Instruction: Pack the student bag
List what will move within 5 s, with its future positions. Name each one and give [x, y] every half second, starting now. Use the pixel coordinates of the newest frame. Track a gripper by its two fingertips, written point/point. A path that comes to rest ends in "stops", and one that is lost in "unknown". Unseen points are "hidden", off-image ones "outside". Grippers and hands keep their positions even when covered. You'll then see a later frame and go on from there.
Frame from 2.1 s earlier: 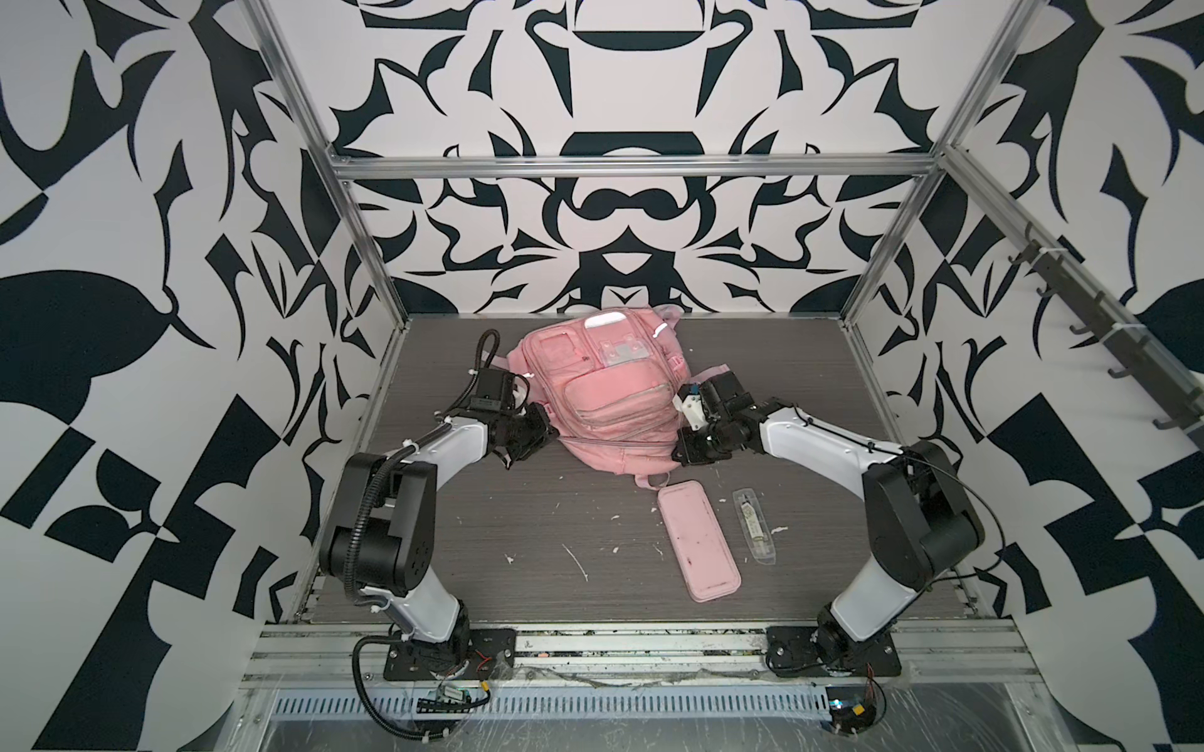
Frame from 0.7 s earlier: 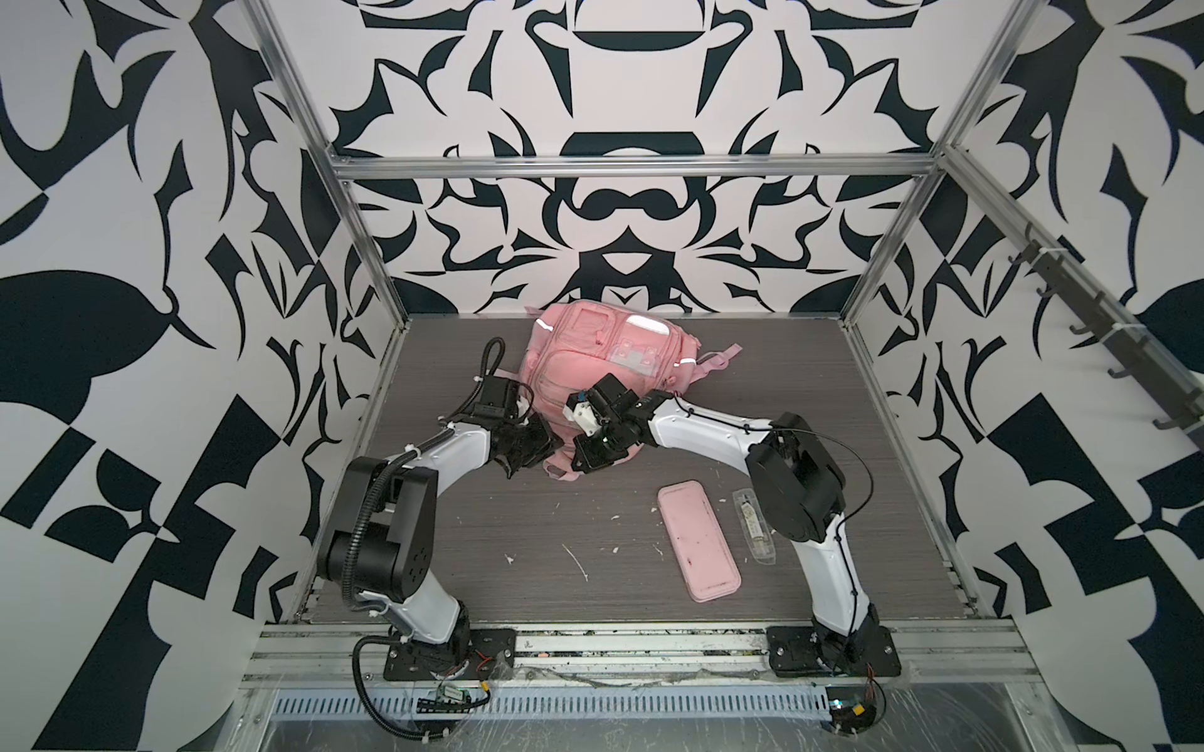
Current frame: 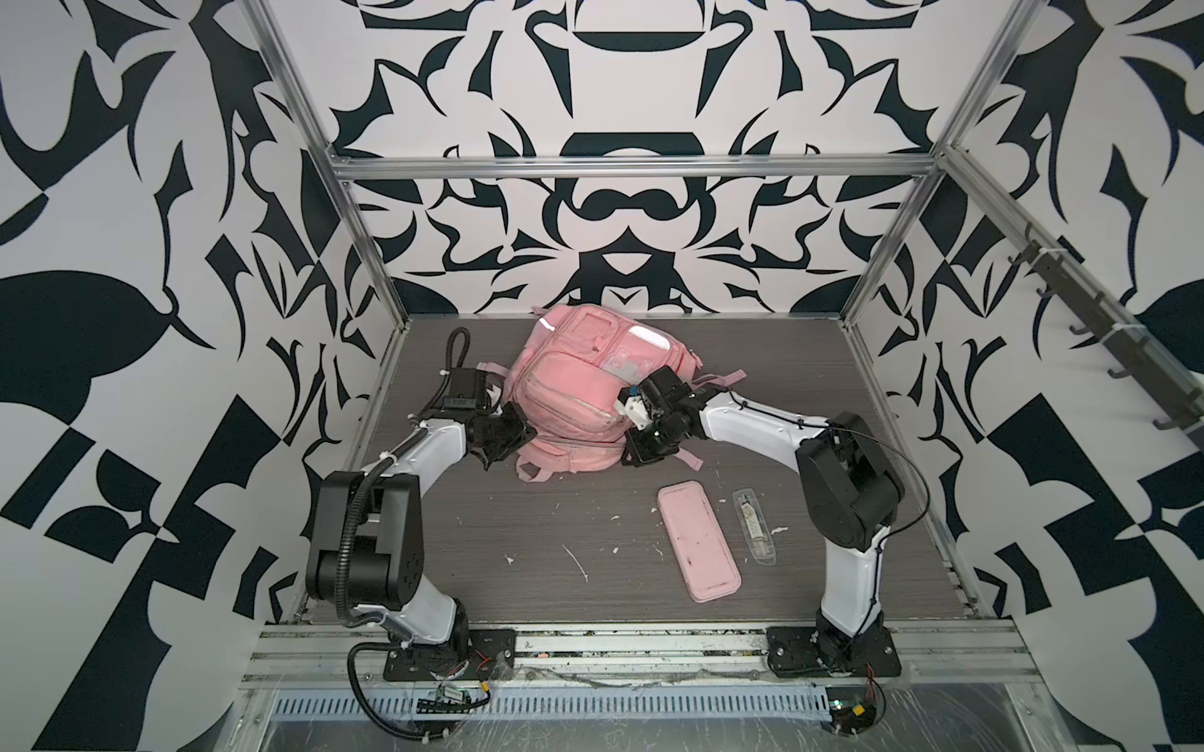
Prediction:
robot's right gripper: [624, 461]/[625, 461] [657, 442]/[658, 442] [673, 424]/[674, 424] [673, 426]/[674, 426] [675, 428]/[693, 427] [674, 398]/[699, 396] [648, 394]/[671, 394] [647, 402]/[669, 403] [656, 415]/[666, 417] stops

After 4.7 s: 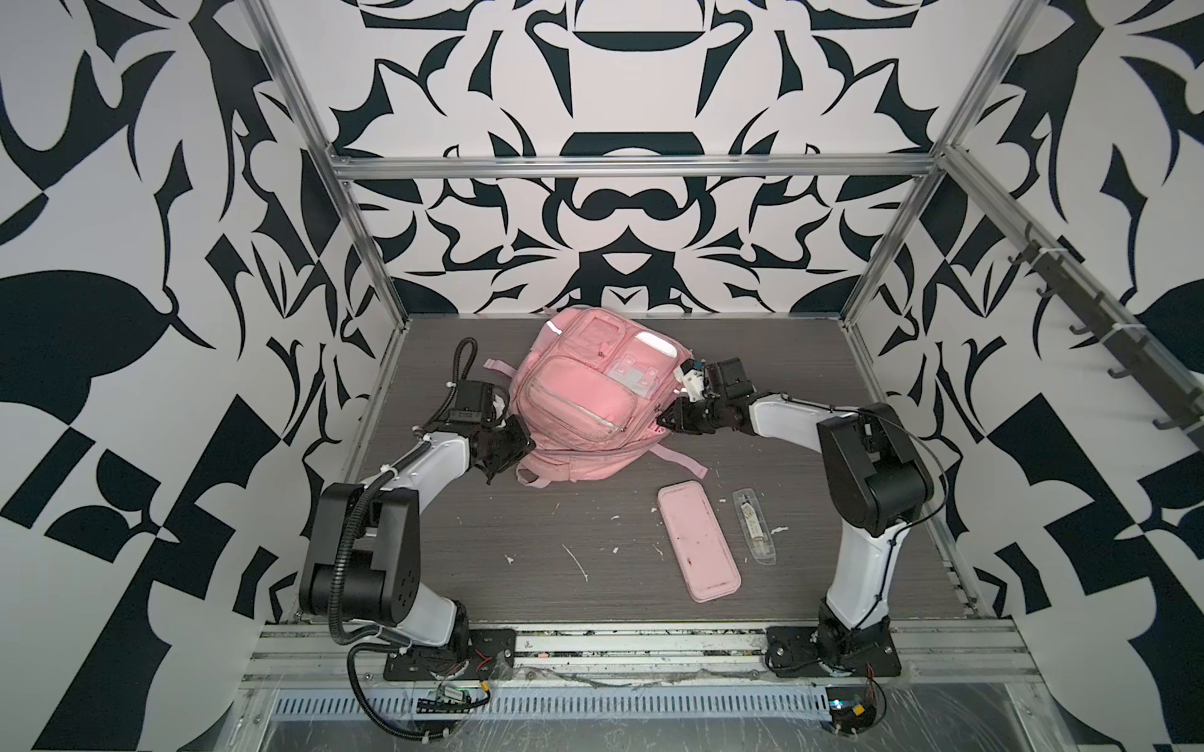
robot's left gripper: [534, 446]/[534, 446] [534, 446]/[534, 446] [530, 447]/[531, 446] [533, 445]/[533, 445] [541, 446]/[541, 446] [536, 447]/[540, 444] [548, 445]/[563, 435] [551, 458]/[566, 448] [553, 465]/[568, 455] [564, 438]/[566, 437] [565, 435]/[566, 434]
robot's right gripper: [657, 421]/[664, 422] [660, 421]/[664, 422] [668, 421]/[669, 421] [657, 423]/[657, 422] [638, 453]/[638, 453] [611, 477]/[612, 476] [616, 464]/[616, 463] [617, 466]/[617, 466] [617, 470]/[618, 469] [615, 474]/[616, 473] [586, 475]/[586, 475]

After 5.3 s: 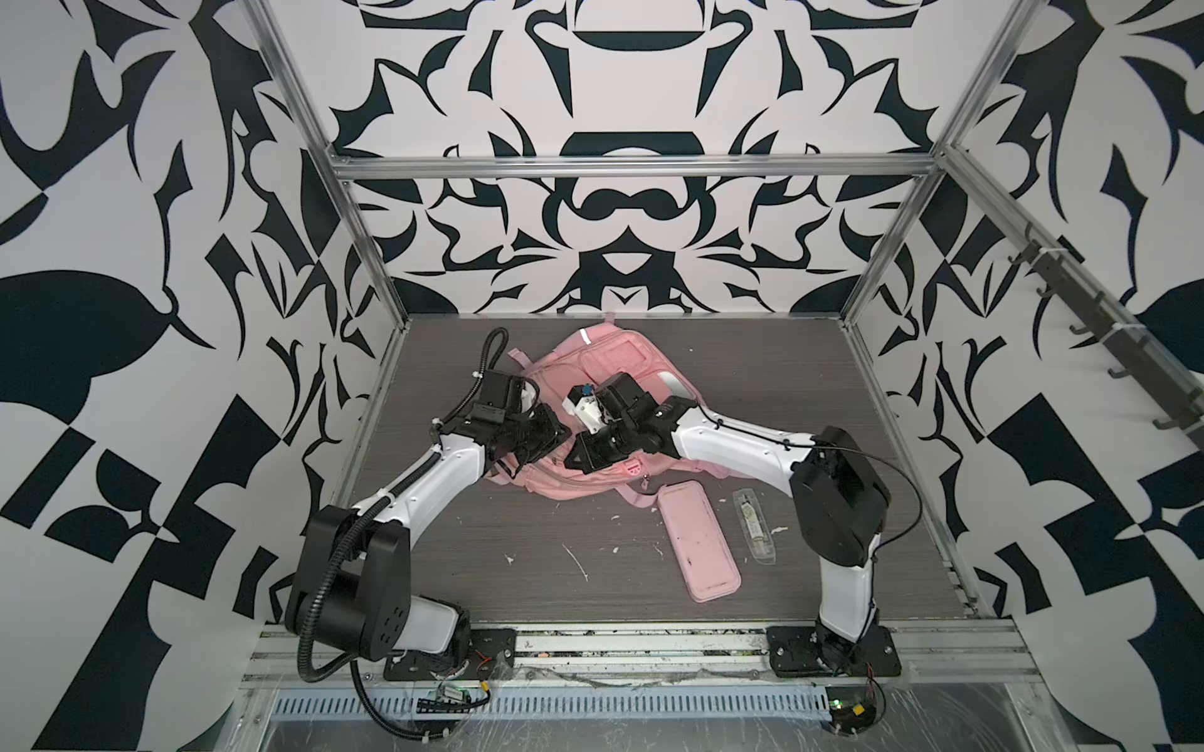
pink backpack: [602, 414] [611, 408] [632, 408] [641, 408] [640, 410] [600, 417] [600, 417] [619, 412] [630, 407] stops
robot's left gripper: [569, 436]/[572, 433] [570, 426]/[585, 415] [559, 410]/[576, 402] [583, 402]/[598, 397] [585, 405]/[587, 404] [551, 425]/[553, 423] [554, 422]/[555, 420] [549, 410]/[567, 395] [583, 410]/[598, 401] [587, 413]/[598, 407] [586, 420]/[599, 413]
robot's right gripper: [565, 465]/[566, 465] [587, 454]/[587, 454] [643, 460]/[643, 460] [668, 463]/[669, 463] [668, 464]/[668, 464] [623, 475]/[624, 475] [563, 467]/[563, 467] [610, 459]/[610, 459] [642, 457]/[643, 457] [636, 461]/[636, 461] [600, 450]/[600, 450]

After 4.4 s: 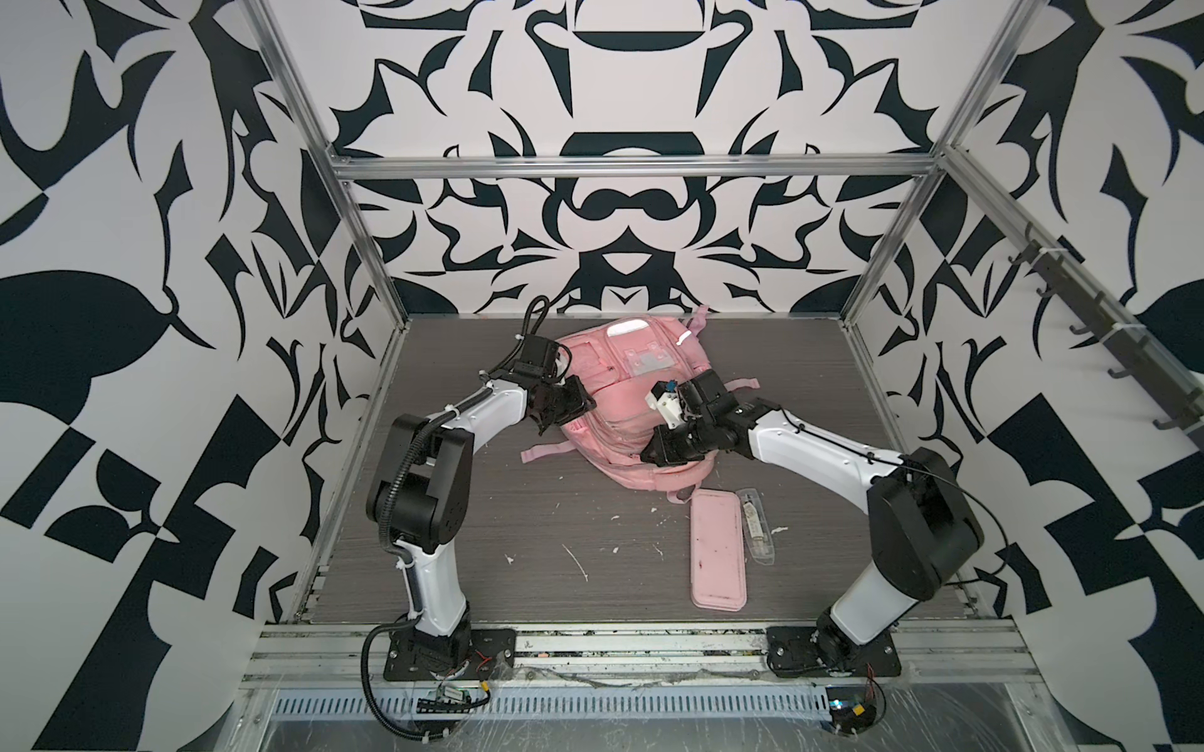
pink backpack: [640, 402] [639, 404] [638, 406] [635, 409] [634, 410] [622, 413] [610, 420] [602, 426] stops
robot's left gripper: [586, 412]/[597, 405] [588, 420]/[600, 413] [562, 411]/[578, 403] [562, 404]/[577, 397] [556, 411]/[571, 404] [558, 410]/[558, 410] [541, 425]/[542, 424] [528, 433]/[529, 433] [530, 432]/[531, 431] [519, 426]/[538, 410] [600, 457]/[626, 456]
robot's right gripper: [641, 458]/[641, 458] [602, 450]/[602, 450] [607, 452]/[607, 452] [617, 464]/[617, 464] [618, 465]/[618, 465] [616, 465]/[616, 465] [570, 462]/[570, 462] [542, 447]/[543, 447] [559, 495]/[566, 493] [660, 468]/[681, 470] [709, 510]/[736, 517]

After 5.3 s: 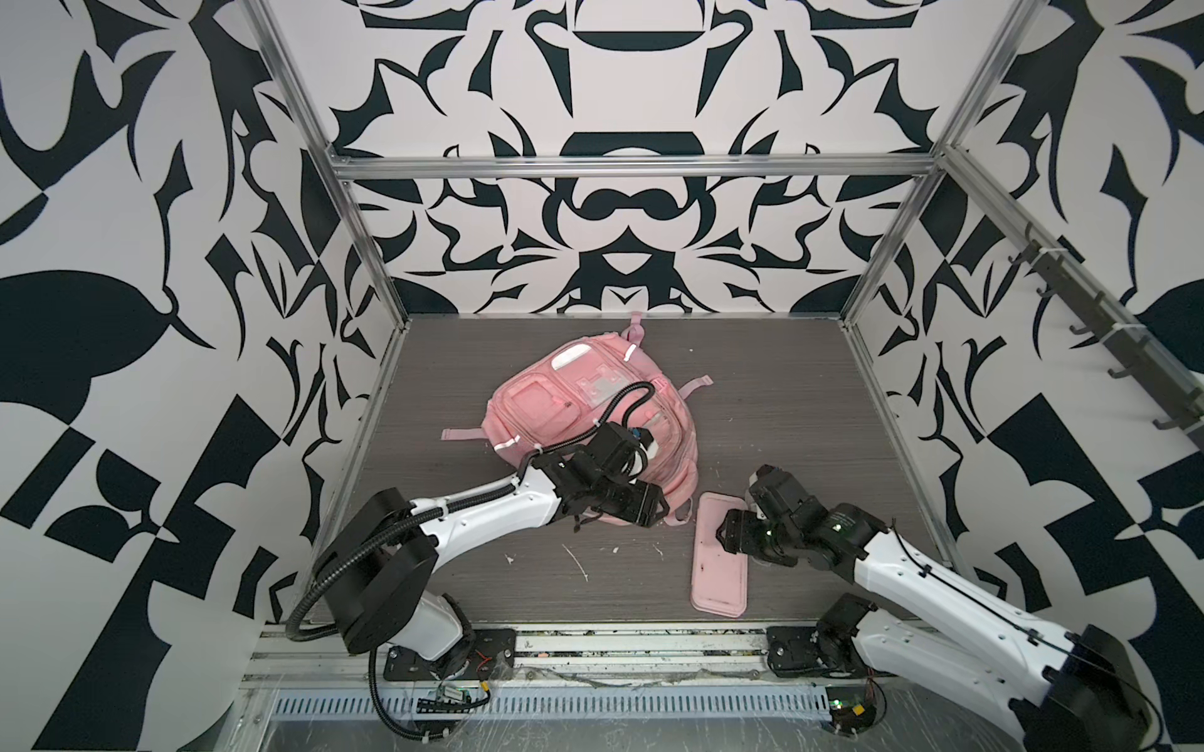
pink pencil case: [720, 555] [720, 555] [714, 551] [712, 551] [710, 551] [702, 549] [697, 546] [697, 543] [702, 539] [714, 517] [716, 473]
robot's left gripper: [641, 502]/[667, 511] [665, 541]/[686, 550] [681, 540]/[694, 546] [687, 544]/[694, 546] [685, 543]/[694, 546] [678, 540]/[690, 545] [674, 538]/[688, 543] [673, 539]/[688, 542] [673, 537]/[689, 540] [675, 493]/[693, 502] [631, 458]/[651, 469]
robot's right gripper: [718, 534]/[754, 544] [711, 553]/[746, 565] [704, 548]/[736, 562] [704, 548]/[735, 562] [706, 549]/[733, 561] [705, 551]/[725, 561] [700, 546]/[717, 554] [695, 541]/[710, 548] [701, 536]/[710, 540] [718, 510]/[728, 514] [715, 468]/[725, 473]

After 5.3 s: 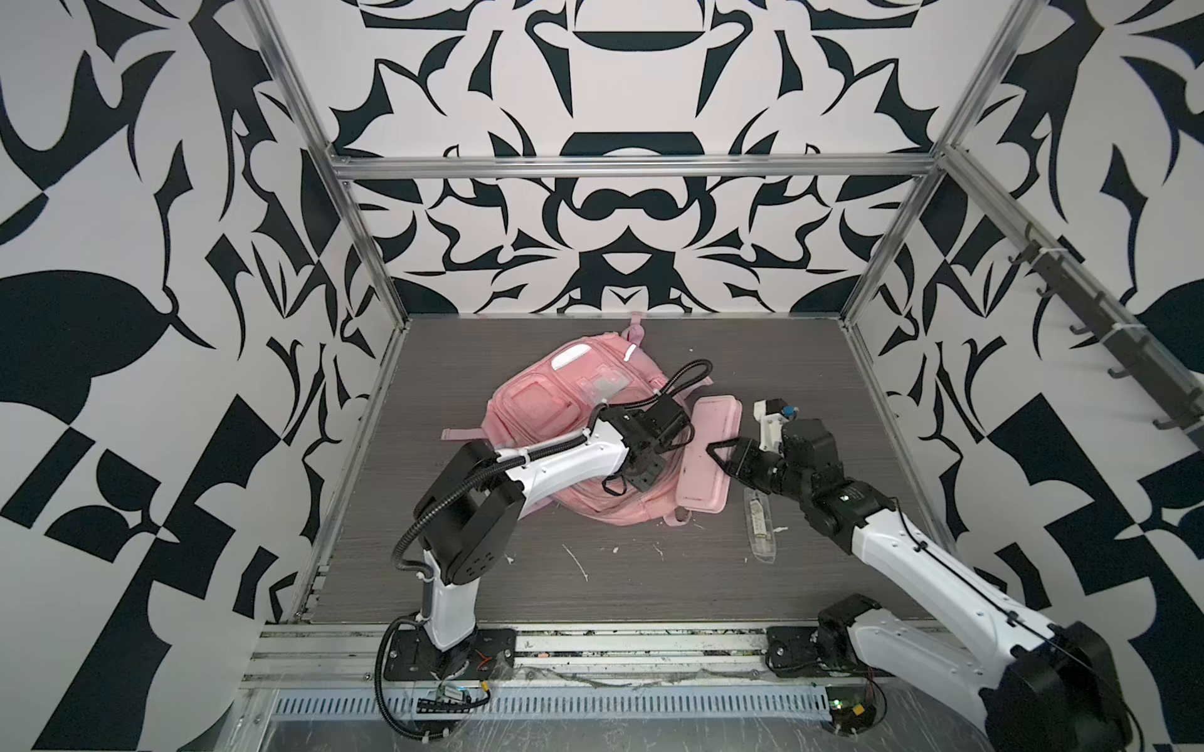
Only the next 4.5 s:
pink pencil case: [709, 453] [708, 446] [692, 437] [670, 429] hidden hidden hidden hidden hidden hidden
robot's left gripper: [624, 459]/[644, 474] [636, 444]/[637, 444] [607, 387]/[608, 387] [617, 384]/[618, 384] [616, 373]/[617, 373] [616, 370]/[617, 370] [630, 378]/[631, 378] [655, 400]/[657, 400] [593, 413]/[610, 409] [556, 441]/[568, 430]
robot's right gripper: [709, 447]/[717, 453] [710, 438]/[718, 444] [700, 431]/[707, 437] [642, 403]/[648, 410] [586, 393]/[591, 401] [594, 391]/[612, 410] [652, 416]/[686, 433] [693, 417]/[726, 438] [633, 456]/[669, 451] [586, 459]/[605, 451]

